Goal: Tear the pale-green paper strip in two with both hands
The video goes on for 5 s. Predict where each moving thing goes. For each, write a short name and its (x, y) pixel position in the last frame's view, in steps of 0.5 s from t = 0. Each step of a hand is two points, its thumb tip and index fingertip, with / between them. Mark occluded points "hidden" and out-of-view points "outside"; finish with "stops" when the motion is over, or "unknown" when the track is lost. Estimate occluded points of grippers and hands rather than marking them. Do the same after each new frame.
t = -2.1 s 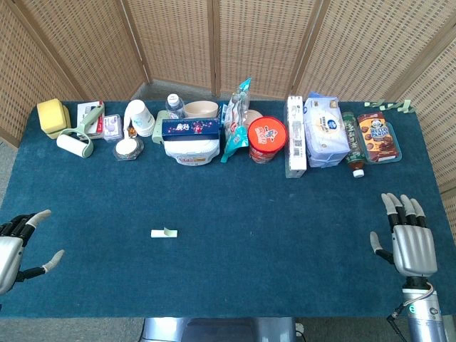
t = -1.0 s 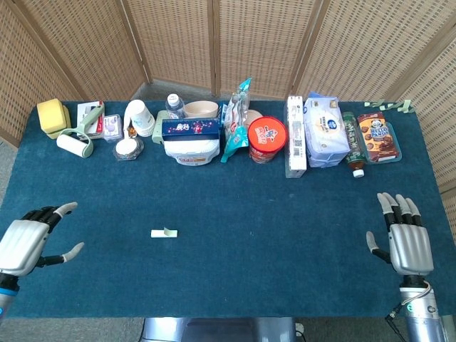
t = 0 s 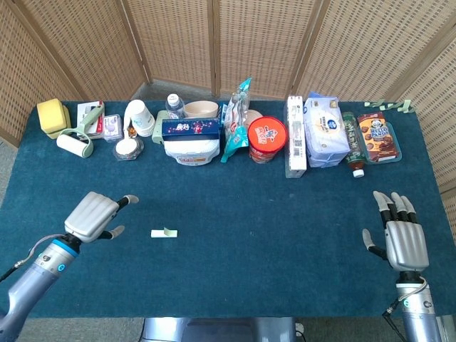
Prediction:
pale-green paper strip pad: (164, 234) (164, 234) (164, 234) (164, 234) (164, 234) (164, 234) (164, 234) (164, 234) (164, 234) (163, 232) (155, 220)
thin pale-green paper slip: (169, 232) (169, 232) (169, 232) (169, 232) (169, 232) (169, 232) (169, 232) (169, 232) (169, 233) (168, 233) (161, 221)
left robot hand: (123, 227)/(138, 200) (132, 231)/(142, 211) (135, 235)/(142, 217) (139, 239)/(145, 222) (147, 239)/(152, 224) (153, 239)/(158, 225) (155, 239)/(159, 227) (155, 239)/(159, 229) (155, 239)/(158, 230) (154, 237)/(156, 228) (146, 225)/(149, 216)
right robot hand: (365, 230)/(375, 192) (365, 230)/(375, 192) (365, 231)/(375, 193) (367, 232)/(377, 194) (370, 233)/(381, 196) (373, 235)/(385, 197) (376, 236)/(388, 198) (378, 237)/(391, 199) (380, 238)/(394, 200) (379, 238)/(393, 200) (368, 234)/(380, 197)

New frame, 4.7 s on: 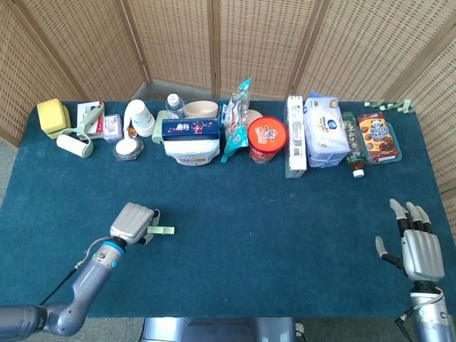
pale-green paper strip pad: (161, 230) (151, 214) (154, 208) (158, 202) (172, 204) (182, 210) (191, 213) (199, 214) (206, 215) (212, 215) (217, 215)
thin pale-green paper slip: (167, 231) (157, 215) (160, 210) (165, 204) (178, 207) (188, 212) (196, 216) (205, 217) (213, 218) (219, 218) (223, 218)
left robot hand: (152, 234)/(155, 226) (142, 218)/(145, 209) (144, 212)/(148, 202) (148, 206)/(152, 197) (162, 207)/(167, 198) (172, 212)/(177, 203) (180, 215)/(186, 206) (188, 216)/(194, 207) (196, 216)/(202, 208) (202, 215)/(208, 208) (207, 215)/(212, 208)
right robot hand: (378, 237)/(391, 199) (361, 232)/(373, 195) (335, 226)/(341, 191) (309, 224)/(312, 188) (291, 222)/(290, 204) (278, 225)/(276, 208) (262, 223)/(259, 206) (248, 226)/(244, 207) (235, 228)/(231, 210) (231, 229)/(227, 210) (230, 230)/(225, 211)

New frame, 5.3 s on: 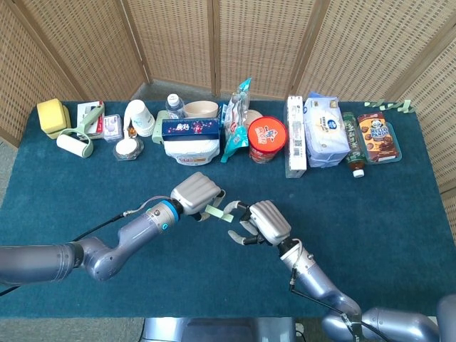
right robot hand: (229, 232)/(224, 212) (228, 232)/(224, 213) (228, 233)/(223, 215) (229, 231)/(225, 219) (230, 227)/(226, 221) (228, 227)/(227, 224) (227, 227)/(222, 218) (226, 228)/(220, 219) (226, 228)/(220, 219) (225, 228)/(220, 220) (224, 227)/(221, 224)

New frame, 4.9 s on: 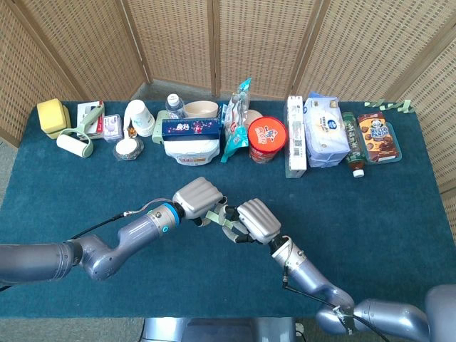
pale-green paper strip pad: (219, 219) (219, 219) (219, 219) (216, 217) (212, 214) (204, 212) (197, 209) (195, 209) (195, 209) (198, 207) (190, 199)
thin pale-green paper slip: (226, 224) (227, 224) (227, 223) (226, 221) (228, 218) (238, 217) (253, 216) (276, 219) (274, 225) stops
left robot hand: (210, 220)/(216, 212) (210, 220)/(216, 212) (210, 219)/(216, 212) (207, 218)/(212, 210) (202, 215)/(207, 207) (194, 213)/(199, 205) (187, 211)/(193, 203) (185, 211)/(190, 203) (185, 211)/(190, 203) (189, 207)/(196, 199) (185, 207)/(199, 180)
right robot hand: (224, 227)/(221, 224) (223, 227)/(222, 224) (224, 226)/(223, 223) (227, 224)/(227, 221) (232, 222)/(232, 219) (239, 220)/(238, 217) (252, 217)/(251, 214) (275, 219)/(274, 216) (290, 220)/(282, 191) (296, 216)/(289, 185) (301, 213)/(296, 182)

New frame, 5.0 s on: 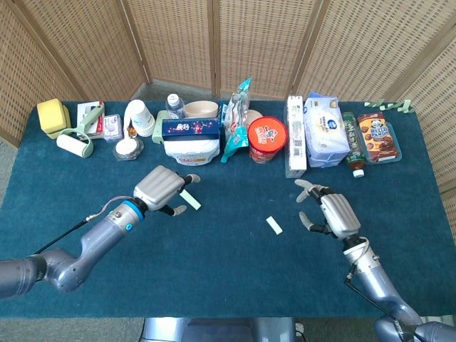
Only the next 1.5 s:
left robot hand: (185, 207)/(199, 180) (135, 208)/(141, 177) (75, 227)/(73, 193) (48, 251)/(42, 218)
right robot hand: (301, 213)/(296, 182) (323, 208)/(321, 177) (348, 208)/(346, 177) (363, 221)/(364, 190)

